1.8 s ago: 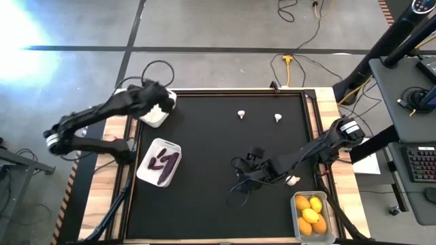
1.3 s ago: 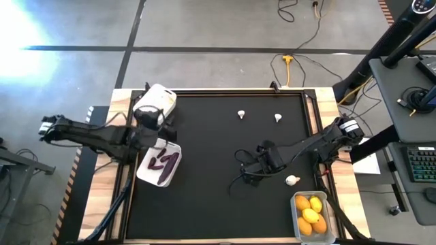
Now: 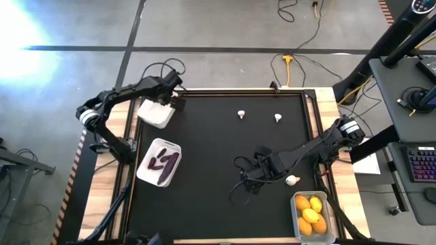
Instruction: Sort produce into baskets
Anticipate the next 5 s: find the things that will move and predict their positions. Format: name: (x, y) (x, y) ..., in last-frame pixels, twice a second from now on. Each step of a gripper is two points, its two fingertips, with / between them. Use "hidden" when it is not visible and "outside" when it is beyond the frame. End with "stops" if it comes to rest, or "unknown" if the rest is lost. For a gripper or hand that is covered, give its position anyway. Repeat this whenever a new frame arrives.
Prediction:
large garlic bulb: (292, 180) (292, 180) (292, 180) (292, 180) (290, 180) hidden hidden (243, 154) hidden (245, 153) (252, 155)
left gripper: (169, 96)/(174, 103) (193, 106)/(200, 116) (199, 152)/(202, 165) (201, 152)/(203, 166) (201, 153)/(202, 168) (197, 152)/(206, 165) (200, 145)/(207, 159) (203, 138)/(208, 152) (223, 141)/(225, 157) (240, 145)/(240, 160) (250, 148)/(250, 161)
right gripper: (250, 190)/(243, 176) (272, 191)/(266, 177) (289, 189)/(284, 174) (292, 186)/(287, 175) (290, 185)/(285, 176) (243, 160)/(241, 150) (243, 159)/(241, 150) (243, 159)/(242, 149) (244, 173)/(241, 159) (259, 205)/(251, 192) (263, 211)/(256, 198)

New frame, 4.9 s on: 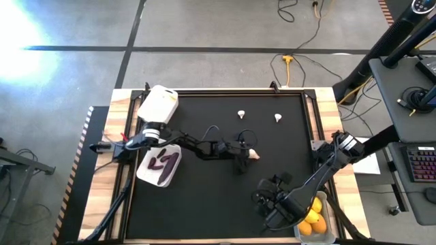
large garlic bulb: (252, 154) (251, 156) (243, 152) (221, 129) hidden hidden hidden (163, 101) stops
left gripper: (250, 147)/(250, 161) (251, 151)/(250, 161) (244, 148)/(242, 156) (209, 120)/(211, 128) (171, 102)/(175, 110) (173, 101)/(177, 110) (195, 103)/(200, 114) (218, 105)/(222, 118) (233, 107)/(238, 120) (241, 108)/(246, 120) (243, 108)/(246, 121)
right gripper: (263, 211)/(256, 198) (263, 211)/(256, 198) (263, 213)/(256, 200) (262, 219)/(255, 207) (261, 220)/(252, 207) (260, 218)/(252, 206) (260, 216)/(251, 204) (259, 214)/(251, 202) (258, 205)/(250, 193) (257, 199)/(249, 186) (257, 199)/(249, 186)

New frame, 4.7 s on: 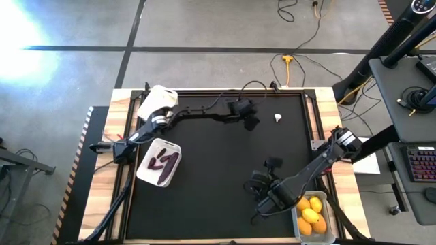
left gripper: (244, 108)/(248, 120) (242, 109)/(245, 121) (241, 110)/(244, 121) (241, 111)/(243, 119) (241, 112)/(243, 118) (241, 112)/(243, 118) (243, 113)/(244, 120) (250, 131)/(250, 138) (250, 135)/(250, 142) (250, 139)/(250, 146) (253, 140)/(253, 146)
right gripper: (257, 199)/(249, 186) (257, 199)/(249, 186) (257, 199)/(249, 186) (257, 199)/(249, 186) (257, 199)/(249, 186) (257, 199)/(249, 186) (257, 199)/(249, 186) (261, 197)/(253, 184) (265, 194)/(258, 181) (270, 192)/(263, 179) (273, 196)/(266, 183)

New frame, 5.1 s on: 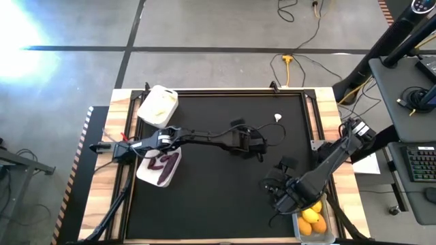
small white garlic bulb: (278, 118) (278, 118) (278, 118) (278, 118) hidden hidden hidden hidden hidden (227, 157) (227, 158)
left gripper: (253, 140)/(253, 146) (244, 120)/(245, 127) (179, 105)/(181, 112) (165, 104)/(169, 110) (156, 103)/(163, 111) (167, 104)/(175, 113) (182, 107)/(189, 116) (189, 113)/(194, 123) (200, 125)/(203, 136) (211, 136)/(211, 149) (222, 147)/(220, 160)
right gripper: (274, 197)/(266, 184) (277, 197)/(269, 184) (264, 182)/(257, 169) (262, 163)/(257, 149) (266, 134)/(266, 121) (273, 120)/(275, 110) (274, 120)/(276, 113) (263, 126)/(265, 118) (248, 141)/(249, 133) (233, 155)/(233, 148) (239, 171)/(236, 160)

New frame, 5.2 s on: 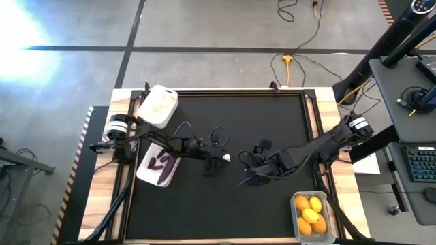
small white garlic bulb: (227, 158) (227, 159) (213, 153) hidden hidden hidden hidden (161, 102) stops
left gripper: (226, 151)/(223, 165) (228, 154)/(225, 163) (214, 149)/(212, 157) (163, 116)/(166, 122) (160, 102)/(165, 109) (170, 119)/(172, 129) (179, 137)/(178, 148) (187, 148)/(185, 160) (187, 138)/(187, 145) (179, 135)/(179, 140) (179, 141)/(179, 144)
right gripper: (247, 177)/(242, 164) (249, 176)/(245, 163) (249, 175)/(245, 162) (238, 170)/(236, 157) (240, 169)/(238, 157) (244, 164)/(243, 155) (247, 159)/(247, 153) (253, 153)/(253, 150) (265, 146)/(265, 143) (271, 145)/(271, 142) (270, 146)/(270, 143)

